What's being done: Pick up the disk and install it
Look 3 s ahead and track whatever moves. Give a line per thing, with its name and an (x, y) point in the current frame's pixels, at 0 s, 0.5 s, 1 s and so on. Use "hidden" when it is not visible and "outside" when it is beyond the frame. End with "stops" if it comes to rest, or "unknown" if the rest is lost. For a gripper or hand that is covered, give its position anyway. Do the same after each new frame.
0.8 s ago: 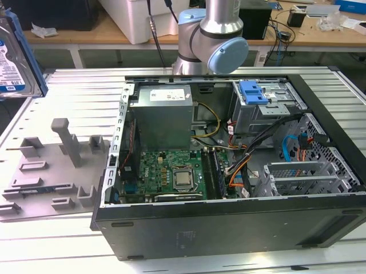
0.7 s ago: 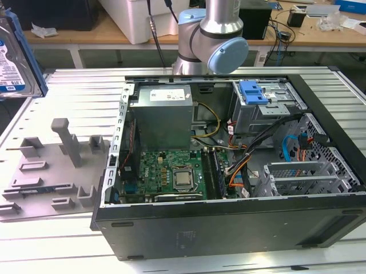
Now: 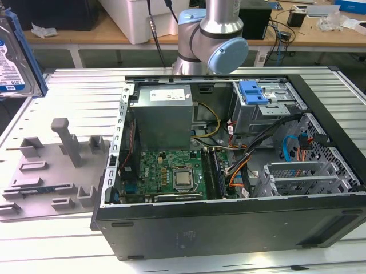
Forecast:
hard disk in blue caddy: (2, 56) (4, 56) (7, 55) (11, 55) (15, 54) (19, 54) (22, 54)

